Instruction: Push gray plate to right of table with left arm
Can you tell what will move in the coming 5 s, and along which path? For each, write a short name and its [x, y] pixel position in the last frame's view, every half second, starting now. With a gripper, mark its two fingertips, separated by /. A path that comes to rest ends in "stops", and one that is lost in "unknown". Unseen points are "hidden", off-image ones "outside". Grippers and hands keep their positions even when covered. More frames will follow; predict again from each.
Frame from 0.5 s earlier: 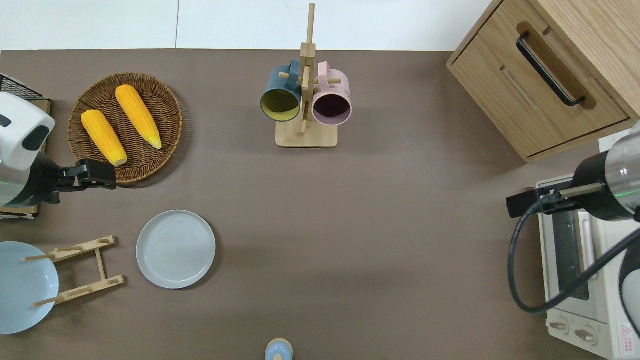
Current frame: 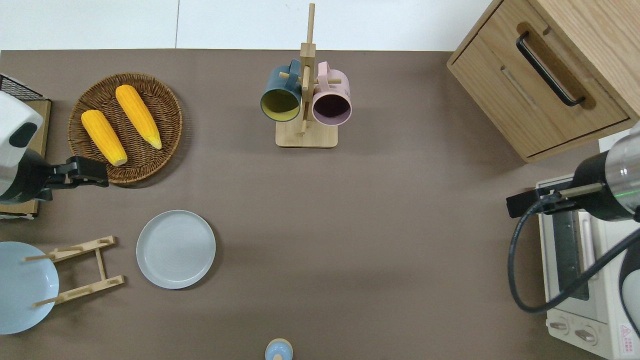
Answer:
left gripper: [106, 166]/[107, 184] [106, 170]/[108, 188] [107, 175]/[109, 193] [114, 185]/[115, 202] [125, 199]/[126, 215] [156, 232]/[156, 244] [160, 241]/[160, 252] [155, 245]/[155, 256] [152, 246]/[152, 256] stops

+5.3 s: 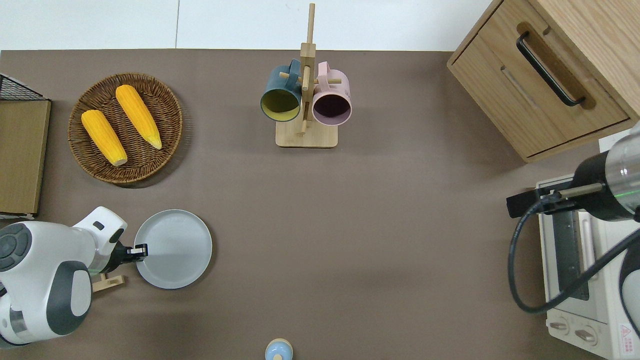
gray plate: [174, 249] [197, 243] [232, 238] [267, 232] [302, 227] [343, 225] [374, 223] [383, 224] [391, 225] stops
left gripper: [147, 245]/[147, 256] [174, 239]/[176, 249] [212, 234]/[214, 244] [250, 229]/[253, 238] [289, 224]/[293, 233] [332, 223]/[336, 232] [366, 223]/[370, 231] [376, 221]/[380, 229] [385, 220]/[389, 228] [362, 210]/[366, 219] [335, 198]/[337, 209]

